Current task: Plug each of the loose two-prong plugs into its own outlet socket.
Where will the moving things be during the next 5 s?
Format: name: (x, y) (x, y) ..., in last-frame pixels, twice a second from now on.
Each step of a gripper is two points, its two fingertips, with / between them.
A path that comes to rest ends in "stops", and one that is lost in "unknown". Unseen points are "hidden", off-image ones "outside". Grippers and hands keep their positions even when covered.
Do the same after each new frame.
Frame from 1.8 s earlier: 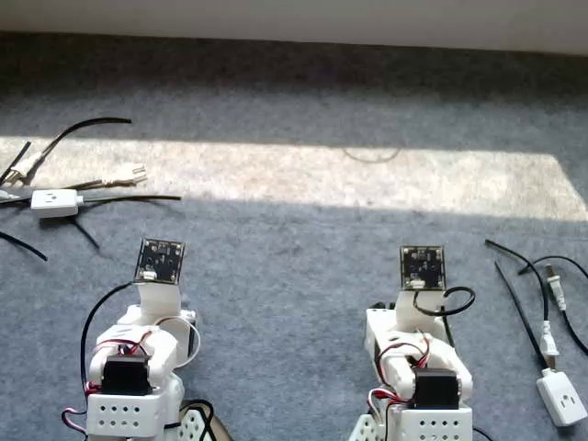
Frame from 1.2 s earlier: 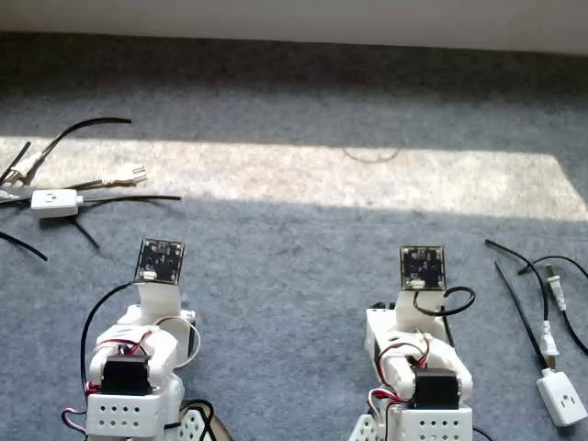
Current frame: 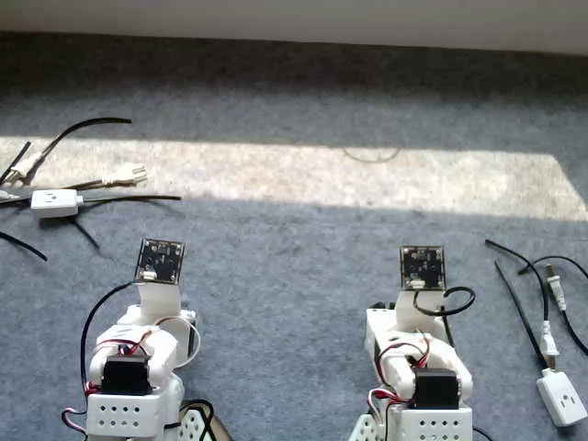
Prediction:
left gripper: (176, 354)/(165, 353) (176, 354)/(165, 353) (178, 354)/(167, 353) (184, 353)/(173, 349) (175, 342)/(165, 336) outside outside outside outside outside outside
right gripper: (397, 351)/(408, 351) (396, 351)/(408, 351) (394, 352)/(405, 351) (386, 354)/(397, 352) (397, 351)/(408, 351) (407, 350)/(418, 351) (413, 349)/(424, 351) stops

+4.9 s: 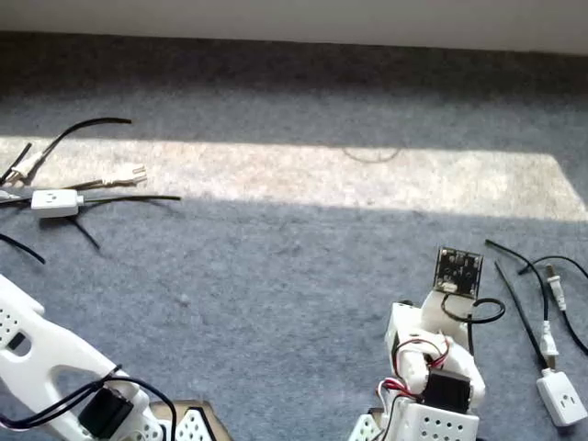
white outlet socket with black cord: hidden hidden hidden (162, 209) (266, 259) (291, 273) (305, 281) stops
left gripper: outside outside outside (165, 250)/(134, 236) (274, 289)/(246, 268) (300, 272)/(267, 251) (300, 272)/(265, 251) (262, 298)/(228, 275) (243, 307)/(212, 287) (252, 297)/(225, 284) (257, 294)/(230, 286)
right gripper: (413, 349)/(424, 351) (413, 349)/(424, 351) (413, 349)/(424, 351) (413, 349)/(424, 351) (413, 349)/(424, 351) (416, 350)/(427, 352) (436, 356)/(449, 358) (480, 370)/(499, 374) (523, 381)/(547, 388) (548, 378)/(577, 385) (546, 359)/(576, 366)

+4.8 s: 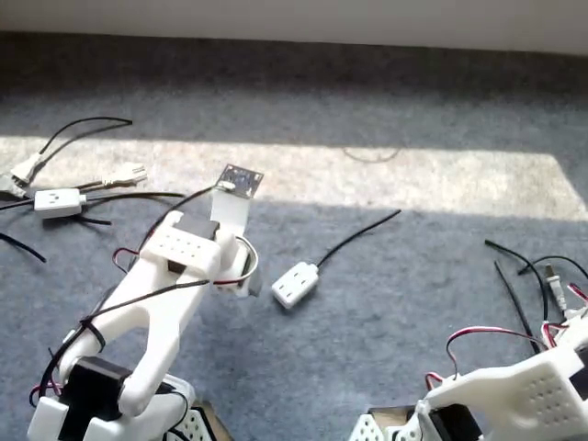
white outlet socket with black cord: (557, 389) (557, 389) (554, 389) (551, 389) (547, 389) (544, 382) (552, 350) (560, 336) (546, 375) (549, 376) (562, 396)
white two-prong plug with black cord: (542, 320) (542, 320) (540, 319) (538, 319) (533, 319) (533, 313) (553, 285) (565, 274) (559, 309) (561, 310) (572, 328)
left gripper: (256, 296)/(230, 287) (259, 292)/(231, 285) (250, 287)/(222, 281) (241, 282)/(213, 278) (235, 278)/(208, 276) stops
right gripper: (550, 366)/(581, 373) (538, 349)/(570, 355) (536, 348)/(565, 353) (534, 348)/(560, 351) (531, 347)/(553, 350) (533, 340)/(550, 343) (551, 314)/(568, 316) (562, 304)/(580, 307) (555, 335)/(572, 339) (558, 337)/(576, 342) outside

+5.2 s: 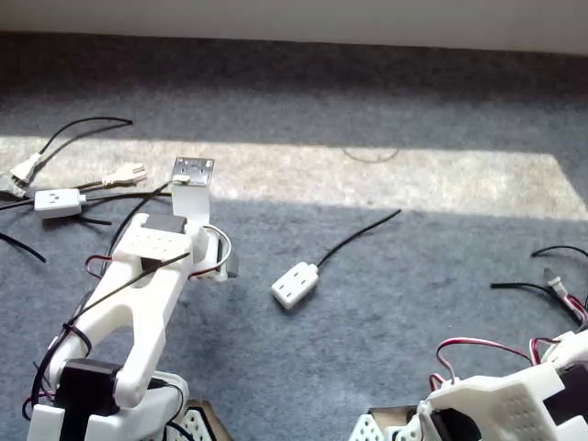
white outlet socket with black cord: (567, 404) (566, 407) (567, 407) (567, 407) (567, 407) (566, 407) (565, 407) (562, 407) (556, 404) (551, 401) (551, 401)
white two-prong plug with black cord: (576, 335) (576, 338) (579, 336) (579, 336) (580, 336) (577, 337) (569, 342) (566, 345) (561, 353) (558, 358) (557, 349)

